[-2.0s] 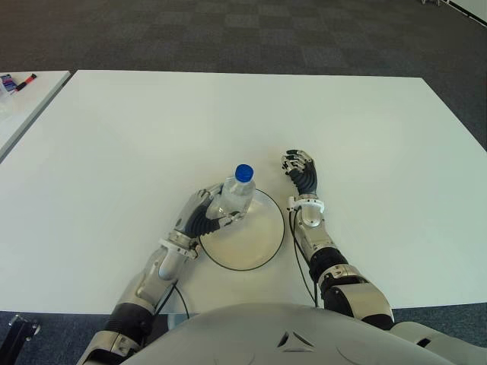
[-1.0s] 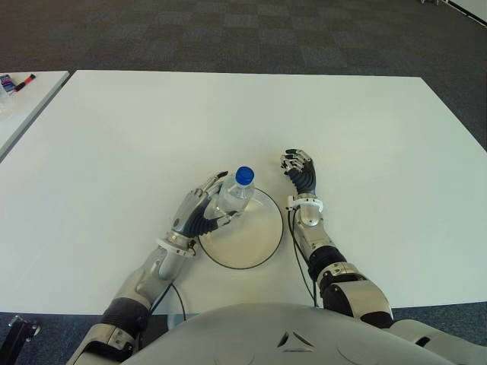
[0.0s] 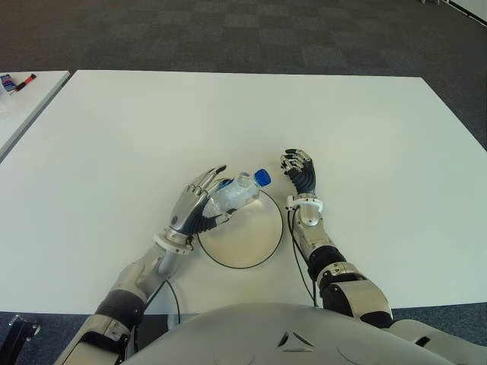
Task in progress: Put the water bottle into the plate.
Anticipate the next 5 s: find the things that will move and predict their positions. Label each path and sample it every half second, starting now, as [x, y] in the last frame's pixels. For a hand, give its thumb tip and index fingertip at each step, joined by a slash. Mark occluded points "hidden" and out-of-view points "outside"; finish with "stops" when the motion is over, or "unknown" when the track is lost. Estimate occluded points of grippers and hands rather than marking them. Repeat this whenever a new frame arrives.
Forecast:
clear water bottle with blue cap: [234, 194] [235, 194] [235, 194] [234, 194] [233, 195] [232, 195] [232, 196] [231, 196] [232, 198] [234, 202] [234, 205]
left robot hand: [235, 210]/[226, 166] [235, 209]/[226, 166] [236, 208]/[227, 165] [234, 209]/[226, 165] [233, 207]/[226, 168] [231, 205]/[226, 170] [229, 204]/[226, 172] [227, 203]/[225, 172] [225, 201]/[224, 172] stops

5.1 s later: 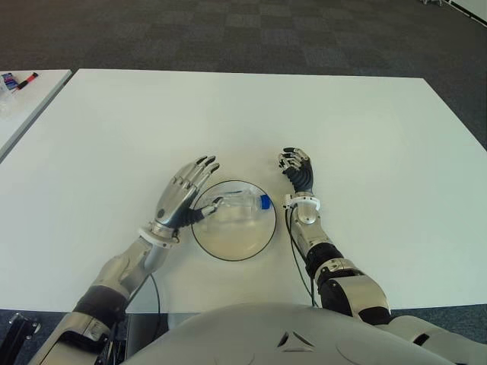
left robot hand: [222, 198]/[219, 164] [215, 187]/[209, 150] [209, 179]/[200, 138] [203, 168]/[189, 126] [189, 153]/[184, 129] [178, 141]/[178, 131] [180, 140]/[179, 130] [181, 141]/[180, 132] [182, 146]/[184, 139] [183, 154]/[188, 148] [180, 157]/[186, 151]

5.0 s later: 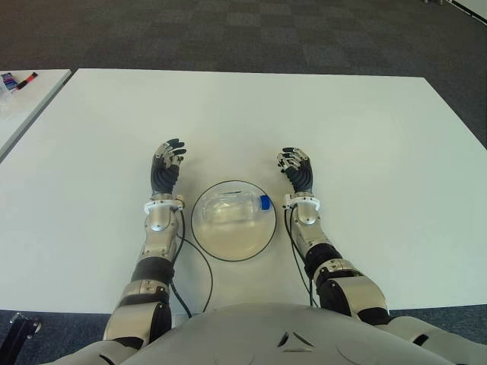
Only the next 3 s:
left robot hand: [180, 157]/[186, 151] [183, 157]/[189, 152] [185, 158]/[192, 154] [187, 159]/[194, 155] [189, 159]/[196, 155] stops
right robot hand: [282, 160]/[279, 166] [282, 160]/[279, 166] [282, 160]/[279, 166] [283, 160]/[279, 166] [285, 160]/[281, 166] [291, 163]/[287, 169] [291, 167]/[288, 171]

